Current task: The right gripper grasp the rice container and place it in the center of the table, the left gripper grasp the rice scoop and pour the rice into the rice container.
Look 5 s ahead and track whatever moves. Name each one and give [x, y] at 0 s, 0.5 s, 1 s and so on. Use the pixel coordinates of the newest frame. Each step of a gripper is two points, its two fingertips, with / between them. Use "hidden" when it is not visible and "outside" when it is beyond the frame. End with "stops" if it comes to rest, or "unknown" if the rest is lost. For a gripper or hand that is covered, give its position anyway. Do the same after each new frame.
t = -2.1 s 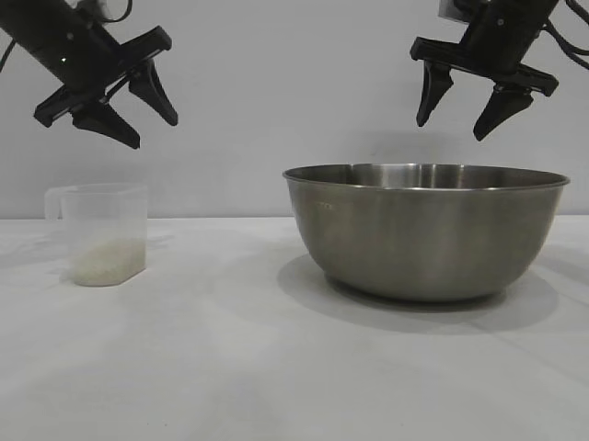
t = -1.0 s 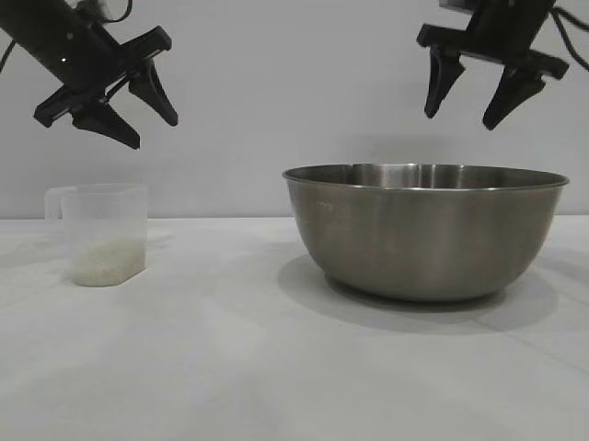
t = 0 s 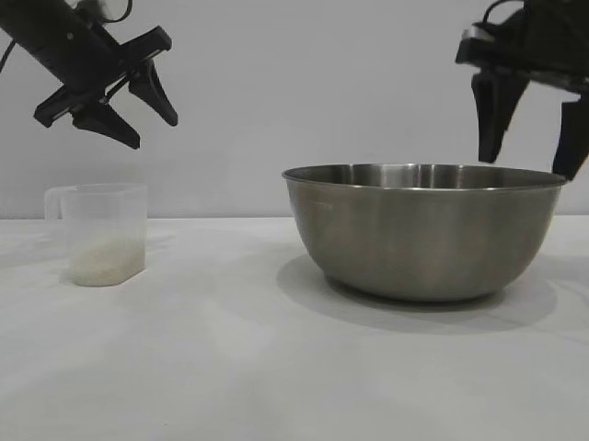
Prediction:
stainless steel bowl: [425, 230] [407, 225] [337, 216] [291, 226] [288, 235] stops
left gripper: [137, 145]/[175, 122] [137, 145]/[175, 122] [137, 145]/[175, 122] [138, 146]/[176, 123] [139, 146]/[177, 123] [140, 146]/[178, 123] [137, 145]/[175, 122] [134, 144]/[172, 122] [133, 144]/[171, 122] [132, 144]/[169, 122] [111, 116]/[149, 96]
right gripper: [487, 161]/[561, 179] [498, 221]/[527, 231] [445, 236]/[454, 241] [391, 237]/[421, 248] [412, 178]/[466, 191] [462, 85]/[531, 93] outside outside outside outside outside

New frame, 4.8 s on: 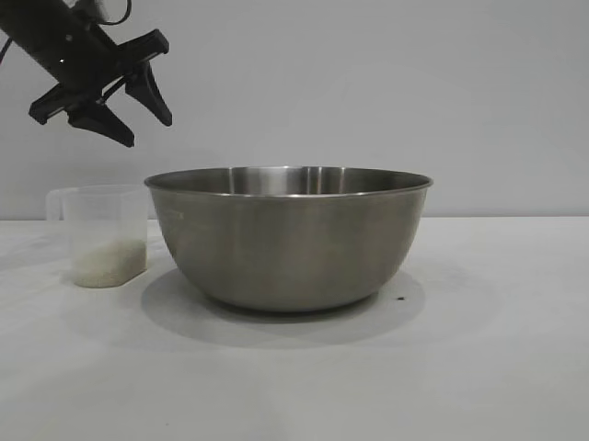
left gripper: [132, 144]/[169, 122] [91, 88]/[129, 71] outside outside outside outside outside [0, 96]/[20, 78] outside outside outside

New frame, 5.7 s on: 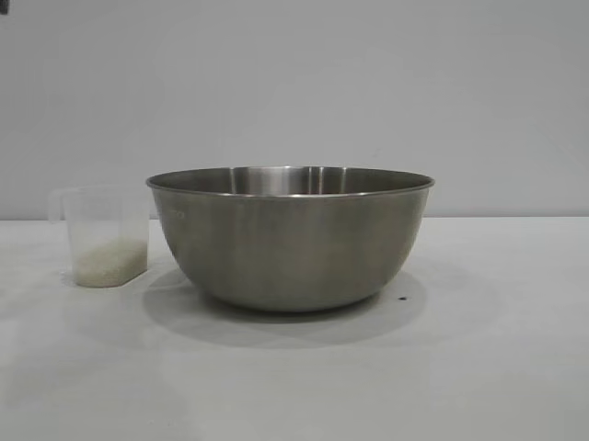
left gripper: outside outside outside [0, 225]/[0, 220] [44, 219]/[18, 209] [41, 220]/[23, 211] [56, 209]/[40, 199] [46, 204]/[38, 196] [52, 206]/[45, 199] [59, 208]/[53, 202] [66, 210]/[60, 206]

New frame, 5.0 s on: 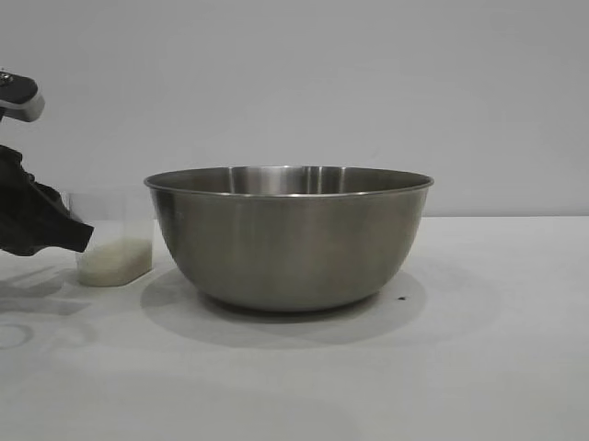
clear plastic measuring cup: [109, 234] [115, 214] [121, 194] [132, 174] [165, 151] [198, 128] [225, 119] [247, 118] [250, 119] [241, 116] [200, 103]
left gripper: [66, 210]/[61, 206] [83, 187]/[77, 183] [99, 164]/[94, 160] [122, 140]/[117, 135] [173, 112]/[171, 104] [223, 85]/[224, 73] [263, 76]/[267, 63] [294, 79]/[300, 65] [298, 82]/[304, 68] [286, 77]/[292, 64] [218, 60]/[222, 51]

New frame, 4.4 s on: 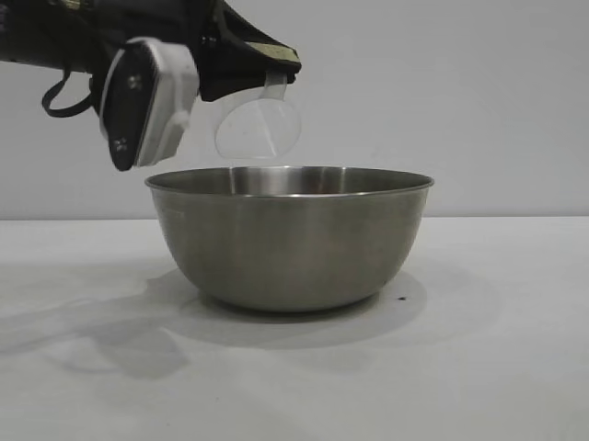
clear plastic measuring cup: [246, 118] [205, 104] [166, 94] [90, 112] [83, 201] [86, 223] [86, 231] stops
left gripper: [294, 79]/[301, 65] [226, 62]/[230, 53] [155, 52]/[158, 46] [57, 88]/[54, 84] [52, 181]/[47, 177] [51, 212]/[32, 204] [21, 221]/[8, 212] outside outside outside outside

